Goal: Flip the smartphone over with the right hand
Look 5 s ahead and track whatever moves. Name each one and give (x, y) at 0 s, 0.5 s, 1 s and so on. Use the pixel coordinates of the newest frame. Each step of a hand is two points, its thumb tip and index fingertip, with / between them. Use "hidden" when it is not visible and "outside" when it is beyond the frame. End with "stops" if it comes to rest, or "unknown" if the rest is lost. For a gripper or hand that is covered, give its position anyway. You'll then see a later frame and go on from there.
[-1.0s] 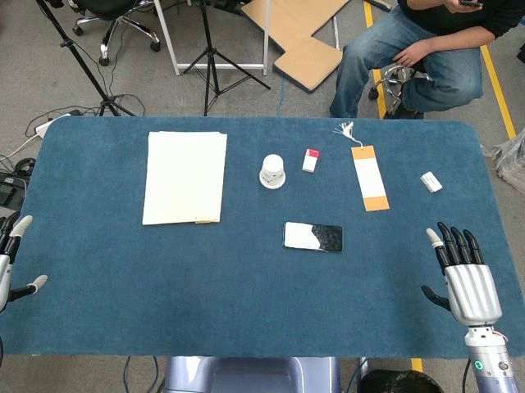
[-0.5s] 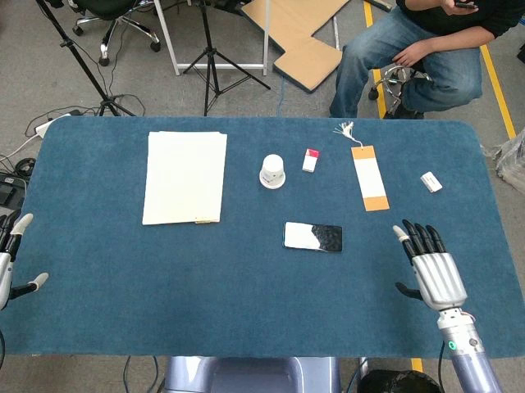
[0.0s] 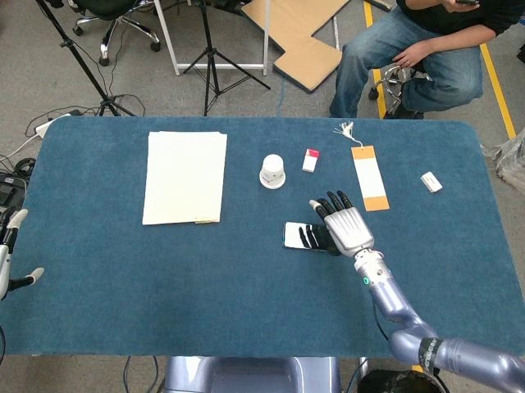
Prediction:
light blue smartphone: (313, 237) (313, 237) (313, 237) (314, 237) (313, 241) (294, 244) (265, 259) (251, 286) (258, 298) (273, 288) (273, 288)
black handheld phone: (467, 2) hidden hidden hidden (478, 20) (466, 51) (440, 73) (423, 86) (412, 90) (413, 93) (416, 93)
right robot hand: (301, 229)/(310, 201) (301, 251)/(288, 215) (298, 253)/(285, 219) (297, 252)/(285, 220) (295, 254)/(286, 221) (277, 259)/(272, 223) (251, 266)/(248, 231) (242, 279)/(238, 251) (249, 288)/(244, 264) (264, 273)/(260, 224) (301, 255)/(292, 200)
human hand on the left: (462, 0)/(477, 6) outside outside outside (472, 13)/(482, 18) (457, 45)/(467, 55) (438, 64)/(437, 75) (425, 72)/(419, 84) (413, 78)/(408, 87) stops
human hand on the right: (394, 59)/(397, 65) (398, 57)/(400, 63) (401, 59)/(403, 64) (402, 65)/(403, 70) (400, 68)/(399, 74) (404, 73)/(400, 79) (431, 82)/(422, 90) (419, 76)/(422, 98) (409, 81)/(411, 102) (408, 85)/(412, 104) (410, 85)/(414, 105)

